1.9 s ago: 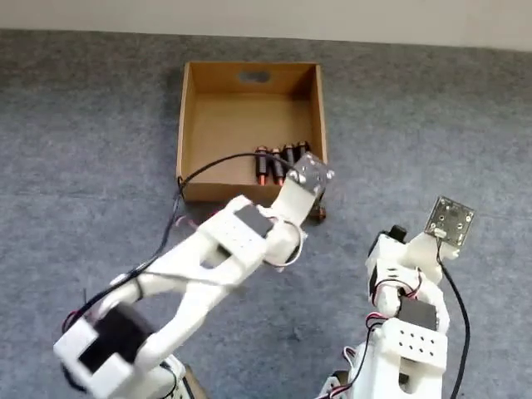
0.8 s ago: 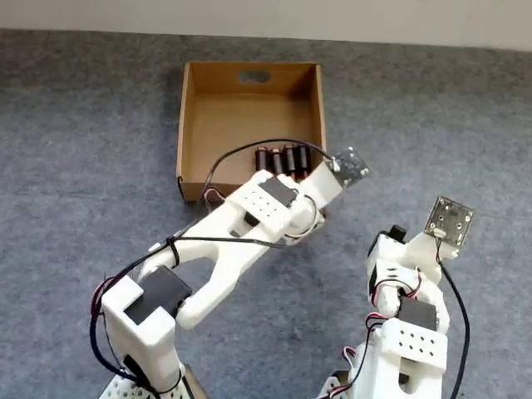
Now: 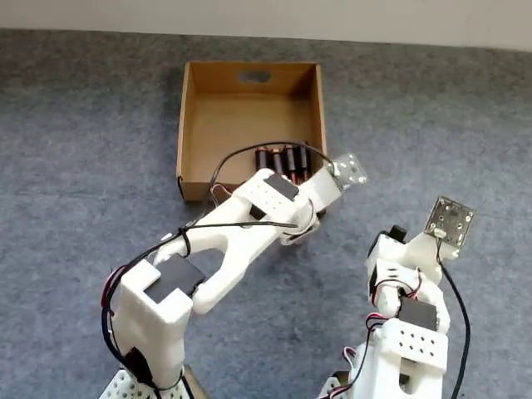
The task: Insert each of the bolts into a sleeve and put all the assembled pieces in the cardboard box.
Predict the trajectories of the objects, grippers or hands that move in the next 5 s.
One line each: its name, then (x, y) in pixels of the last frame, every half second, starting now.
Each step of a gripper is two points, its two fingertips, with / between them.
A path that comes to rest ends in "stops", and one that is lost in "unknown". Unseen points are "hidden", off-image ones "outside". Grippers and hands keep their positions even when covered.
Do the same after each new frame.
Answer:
left gripper: (291, 206)/(303, 226) (293, 203)/(301, 223) (293, 204)/(299, 224) (296, 202)/(301, 222) (298, 201)/(303, 220) (299, 199)/(305, 219) (303, 195)/(309, 214) (305, 198)/(313, 217) (308, 204)/(313, 221) (307, 210)/(309, 220) (277, 224)/(280, 234)

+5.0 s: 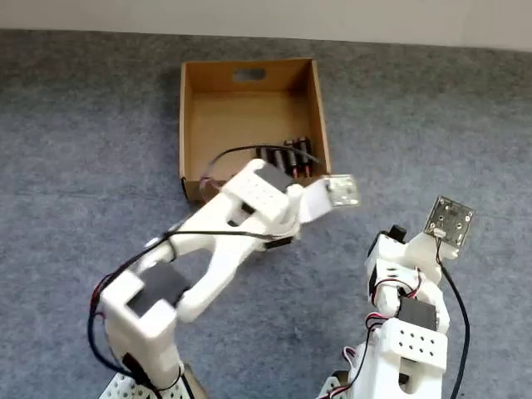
copper-colored bolt: hidden hidden (219, 250) hidden hidden hidden hidden (261, 103) (279, 115) (281, 120) (286, 129)
black sleeve: (395, 239) (395, 239) (380, 234) (344, 223) (307, 212) (284, 201) (282, 188) (280, 181) (280, 181) (282, 181) (285, 182)
left gripper: (277, 224)/(280, 234) (240, 237)/(245, 246) (215, 235)/(220, 244) (205, 212)/(212, 219) (195, 189)/(204, 194) (199, 159)/(211, 163) (226, 119)/(239, 123) (256, 102)/(269, 106) (274, 113)/(288, 117) (275, 118)/(289, 123) (280, 128)/(294, 132)
right gripper: (385, 233)/(402, 240) (385, 233)/(402, 240) (370, 229)/(388, 235) (333, 220)/(352, 222) (296, 211)/(317, 209) (272, 201)/(294, 196) (269, 189)/(292, 184) (268, 182)/(291, 176) (269, 182)/(291, 176) (270, 182)/(292, 176) (273, 182)/(295, 176)

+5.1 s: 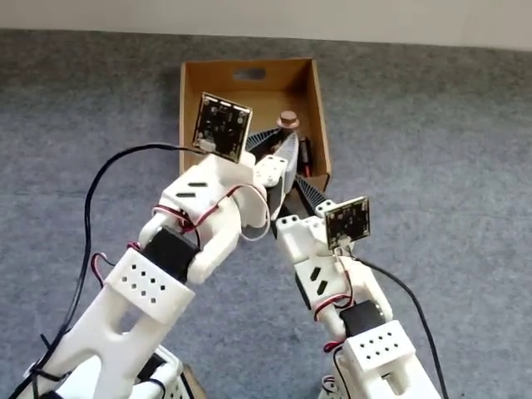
copper-colored bolt: (287, 131) (287, 143) (286, 158) (286, 173) (294, 179) (313, 170) (303, 121) (249, 126) hidden hidden (241, 160)
black sleeve: (286, 182) (286, 182) (287, 183) (287, 183) (294, 180) (313, 171) (303, 121) (249, 126) hidden hidden (241, 158)
left gripper: (281, 130)/(295, 134) (280, 142)/(295, 146) (280, 157)/(294, 160) (271, 169)/(295, 177) (238, 188)/(267, 199) (185, 220)/(198, 224) (181, 217)/(194, 220) stops
right gripper: (274, 182)/(296, 176) (274, 183)/(296, 178) (275, 184)/(297, 180) (276, 185)/(298, 181) (283, 182)/(306, 178) (300, 173)/(323, 170) (289, 124)/(313, 121) (241, 128)/(258, 126) (236, 146)/(254, 144) (241, 155)/(259, 154) (284, 133)/(305, 134)

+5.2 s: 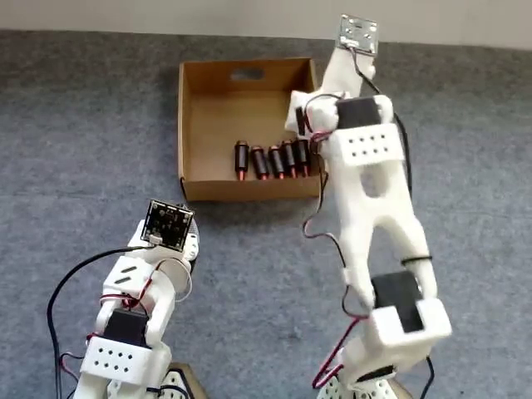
left gripper: (181, 217)/(194, 220) (181, 217)/(194, 220) (181, 217)/(194, 220) (181, 217)/(194, 220) (181, 228)/(194, 231) (158, 262)/(170, 265) (147, 283)/(157, 284) (146, 290)/(157, 291) stops
right gripper: (301, 124)/(323, 126) (308, 141)/(331, 144) (306, 177)/(322, 179) (304, 212)/(313, 214) (303, 229)/(310, 230) (306, 265)/(314, 265) (313, 281)/(320, 281) (320, 280)/(328, 280) (326, 279)/(334, 280) (331, 278)/(338, 280) (335, 278)/(342, 279)

